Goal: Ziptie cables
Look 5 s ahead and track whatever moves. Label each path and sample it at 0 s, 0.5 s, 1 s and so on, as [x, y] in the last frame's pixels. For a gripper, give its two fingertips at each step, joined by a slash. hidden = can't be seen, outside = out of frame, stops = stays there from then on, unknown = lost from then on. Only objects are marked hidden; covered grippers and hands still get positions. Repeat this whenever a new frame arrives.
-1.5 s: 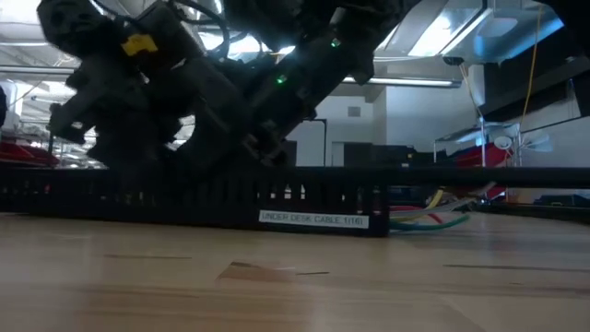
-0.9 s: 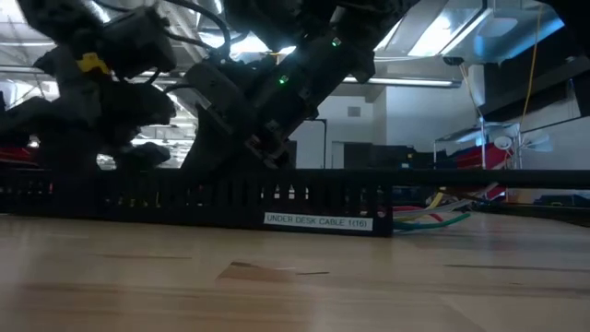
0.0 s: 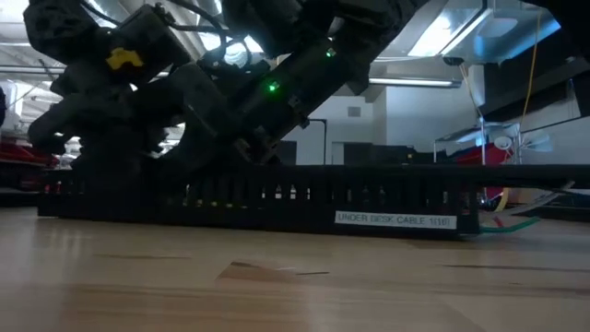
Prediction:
black slotted cable tray: [259, 197] [262, 199] [264, 200] [264, 199] [261, 198] [260, 198] [259, 197] [259, 196] [265, 193] [281, 199] [290, 201]
bundle of coloured cables: [295, 201] [297, 202] [298, 203] [297, 202] [296, 202] [296, 201] [295, 201] [296, 199] [299, 196] [313, 202] [321, 203]
robot's left gripper: [187, 217]/[159, 213] [163, 194]/[126, 186] [127, 225]/[96, 221] [139, 221]/[111, 213] [149, 211]/[113, 197] [148, 212]/[123, 203] [141, 208]/[108, 190] [154, 207]/[125, 198] [157, 202]/[133, 196] [183, 216]/[157, 212] [164, 201]/[128, 193]
robot's right gripper: [164, 189]/[192, 198] [171, 197]/[197, 205] [175, 202]/[200, 209] [167, 197]/[192, 205] [169, 199]/[194, 208] [156, 186]/[183, 197] [155, 186]/[182, 200] [157, 183]/[185, 196] [149, 175]/[178, 188] [155, 187]/[182, 197] [160, 198]/[187, 207]

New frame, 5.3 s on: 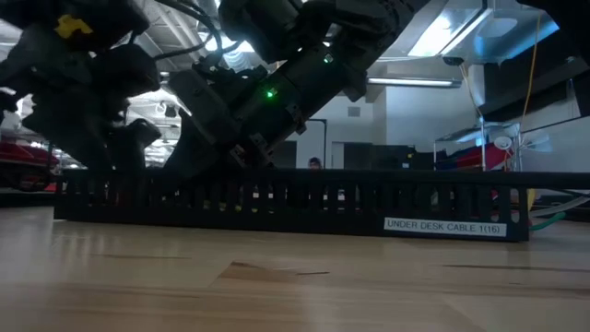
black slotted cable tray: [291, 202] [290, 202] [288, 201] [281, 196] stops
bundle of coloured cables: [322, 204] [321, 204] [318, 203] [312, 199] [312, 201] stops
robot's left gripper: [142, 186]/[110, 178] [151, 206]/[120, 200] [151, 216]/[121, 210] [147, 193]/[119, 182] [152, 181]/[125, 168] [154, 128]/[134, 112] [116, 130]/[96, 109] [114, 158]/[88, 139] [110, 171]/[97, 165] [100, 188]/[100, 188] [91, 213]/[86, 213]

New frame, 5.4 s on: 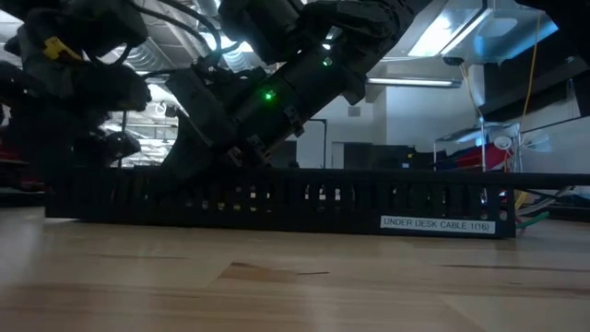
black slotted cable tray: [281, 200] [280, 200] [281, 200] [283, 200] [283, 200] [283, 200] [283, 200] [283, 200] [284, 201] [291, 201] [308, 202]
bundle of coloured cables: [306, 203] [306, 203] [307, 203] [309, 203] [309, 203] [309, 203] [309, 203] [308, 203] [307, 203] [314, 203] [328, 204]
robot's left gripper: [95, 205]/[69, 200] [99, 194]/[71, 186] [105, 193]/[66, 182] [117, 174]/[77, 166] [150, 152]/[113, 145] [156, 153]/[118, 147] [146, 169]/[112, 160] [147, 190]/[115, 186] [142, 207]/[113, 200] [141, 209]/[108, 205] [161, 212]/[132, 207]
robot's right gripper: [156, 195]/[183, 204] [156, 195]/[183, 204] [156, 194]/[183, 204] [157, 195]/[184, 204] [156, 194]/[183, 204] [156, 194]/[183, 204] [156, 195]/[183, 204] [156, 195]/[184, 204] [157, 196]/[184, 205] [156, 195]/[184, 204] [177, 197]/[200, 204]

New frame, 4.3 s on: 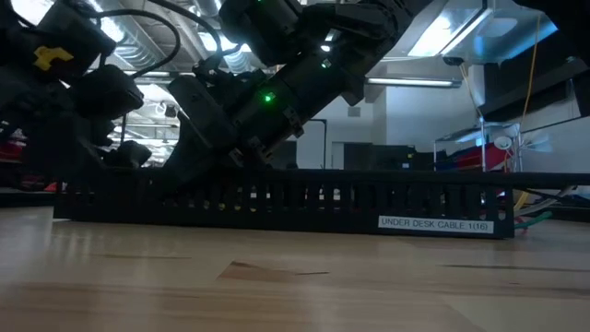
black slotted cable tray: [284, 201] [301, 202] [318, 203] [319, 203] [320, 203] [321, 203] [322, 202] [323, 201] [323, 202] [331, 203] [330, 203]
bundle of coloured cables: [308, 203] [322, 204] [336, 205] [338, 205] [339, 205] [340, 204] [341, 203] [342, 203] [342, 204] [348, 205] [347, 205]
robot's left gripper: [142, 207]/[111, 200] [151, 211]/[118, 207] [175, 215]/[146, 210] [177, 216]/[149, 212] [178, 216]/[150, 211] [177, 217]/[150, 213] [177, 215]/[150, 208] [175, 217]/[146, 212] [178, 215]/[151, 210] stops
robot's right gripper: [156, 195]/[184, 204] [160, 197]/[187, 206] [184, 200]/[205, 206] [185, 200]/[206, 206] [184, 200]/[206, 206] [180, 197]/[202, 204] [180, 191]/[201, 200] [164, 185]/[188, 194] [158, 178]/[183, 188] [188, 121]/[213, 145] [222, 157]/[237, 168]

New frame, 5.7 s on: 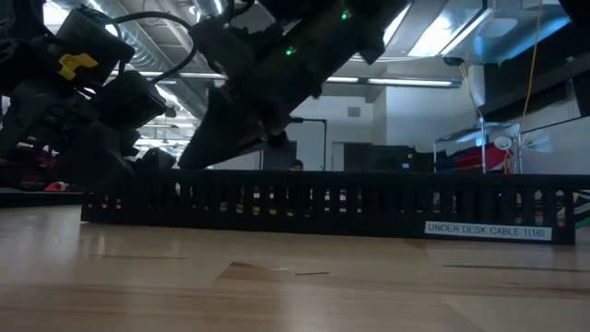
robot's left gripper: [178, 216]/[150, 212] [180, 214]/[154, 208] [180, 213]/[153, 209] [181, 215]/[153, 209] [178, 207]/[131, 193] [156, 177]/[106, 160] [126, 170]/[91, 152] [107, 179]/[95, 174] [81, 223]/[81, 223] [87, 207]/[86, 206] [85, 201]/[85, 201]
robot's right gripper: [190, 175]/[191, 176] [185, 158]/[190, 161] [206, 135]/[224, 148] stops

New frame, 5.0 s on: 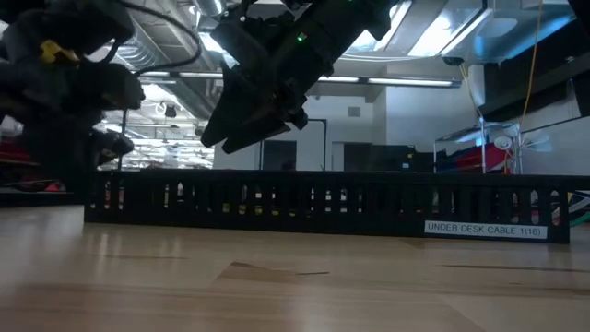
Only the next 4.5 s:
robot's left gripper: [85, 201]/[85, 201] [120, 172]/[120, 171] [163, 109]/[163, 108] [189, 56]/[189, 55] [202, 48]/[202, 46] [201, 69]/[201, 29] [201, 70]/[200, 33] [168, 98]/[147, 66] [140, 129]/[100, 98] [136, 161]/[82, 141]

